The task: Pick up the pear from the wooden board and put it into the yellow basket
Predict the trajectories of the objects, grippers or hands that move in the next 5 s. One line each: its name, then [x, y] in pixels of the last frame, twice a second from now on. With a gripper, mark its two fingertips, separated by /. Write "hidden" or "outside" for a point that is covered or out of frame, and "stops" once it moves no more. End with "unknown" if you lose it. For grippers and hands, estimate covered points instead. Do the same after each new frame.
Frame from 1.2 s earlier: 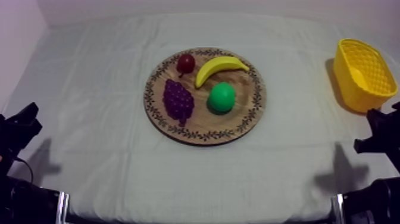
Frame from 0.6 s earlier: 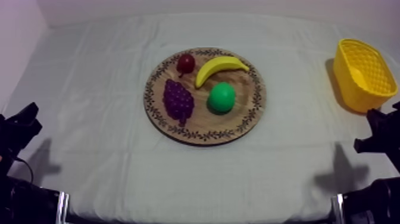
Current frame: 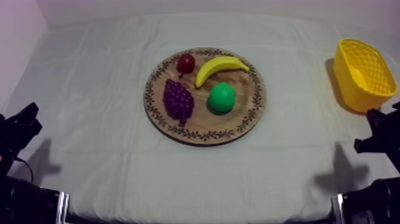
robot's right gripper: [365, 111]/[366, 111] [370, 103]/[371, 103] [391, 48]/[391, 48] outside [306, 24]/[307, 24] [262, 45]/[275, 45] [230, 52]/[268, 56] [214, 74]/[252, 76] [208, 95]/[244, 95] [203, 100]/[238, 100] [206, 102]/[230, 101]

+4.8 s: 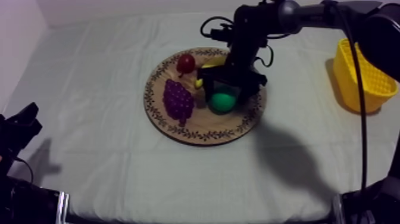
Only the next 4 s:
green toy pear: [223, 98] [227, 91] [273, 77] [319, 64] [366, 50] [353, 70] [351, 74] [349, 77] [348, 78]
robot's right gripper: [204, 102]/[236, 102] [208, 94]/[230, 94] [242, 46]/[266, 49] [314, 26]/[335, 35] [342, 44]/[362, 56] [343, 40]/[373, 57] [349, 25]/[373, 37] [359, 48]/[363, 49] [355, 100]/[356, 100]

